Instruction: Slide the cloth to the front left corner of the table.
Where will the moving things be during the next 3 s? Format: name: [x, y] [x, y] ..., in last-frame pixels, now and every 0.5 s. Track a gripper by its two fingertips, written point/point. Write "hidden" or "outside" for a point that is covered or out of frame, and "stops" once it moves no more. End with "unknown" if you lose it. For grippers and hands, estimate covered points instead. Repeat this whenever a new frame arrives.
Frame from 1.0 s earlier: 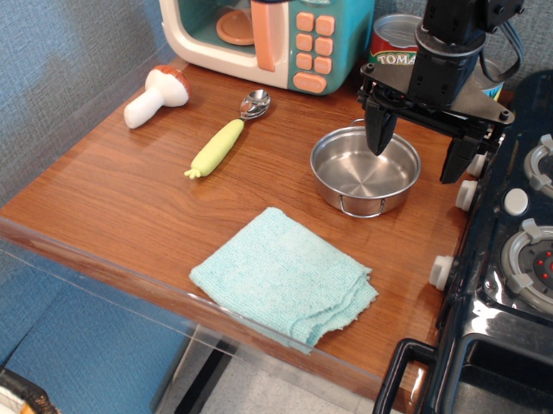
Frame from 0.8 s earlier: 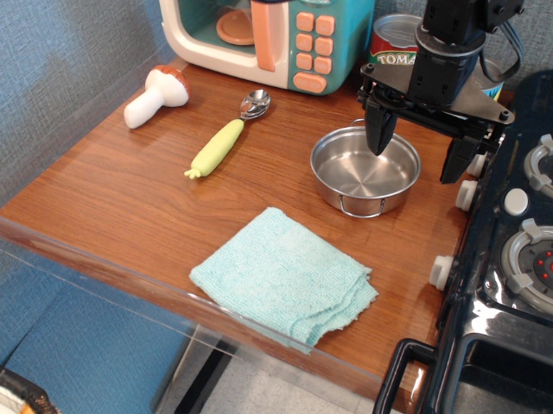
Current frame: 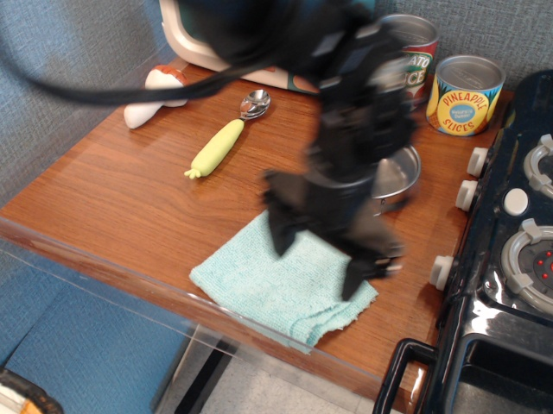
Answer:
light blue cloth: [283, 278] [286, 277] [276, 254] [226, 234] [176, 215] [126, 196] [111, 207]
black robot gripper: [281, 254]/[347, 299] [246, 278]/[303, 314] [225, 257]/[280, 285] [177, 241]/[230, 266] [130, 224]/[180, 246] [82, 208]/[130, 226] [64, 198]/[113, 217]

